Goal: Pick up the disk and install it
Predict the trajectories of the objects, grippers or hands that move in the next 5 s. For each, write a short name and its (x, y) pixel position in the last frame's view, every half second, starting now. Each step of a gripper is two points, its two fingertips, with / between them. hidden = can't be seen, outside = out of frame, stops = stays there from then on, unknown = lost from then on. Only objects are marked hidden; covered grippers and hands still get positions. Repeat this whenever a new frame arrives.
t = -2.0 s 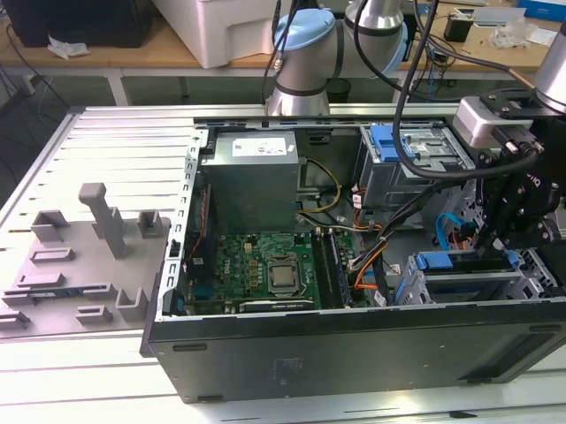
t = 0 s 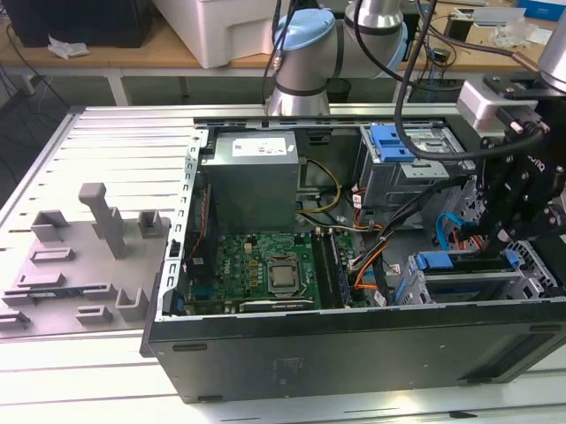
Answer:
gripper: (486, 228)/(495, 242) (487, 219)/(496, 232) (488, 211)/(497, 224) (488, 211)/(497, 224) (488, 211)/(497, 224) (488, 213)/(497, 225) (483, 208)/(492, 220) (483, 210)/(492, 222) (480, 212)/(489, 224) (474, 215)/(483, 227) (468, 218)/(478, 230)

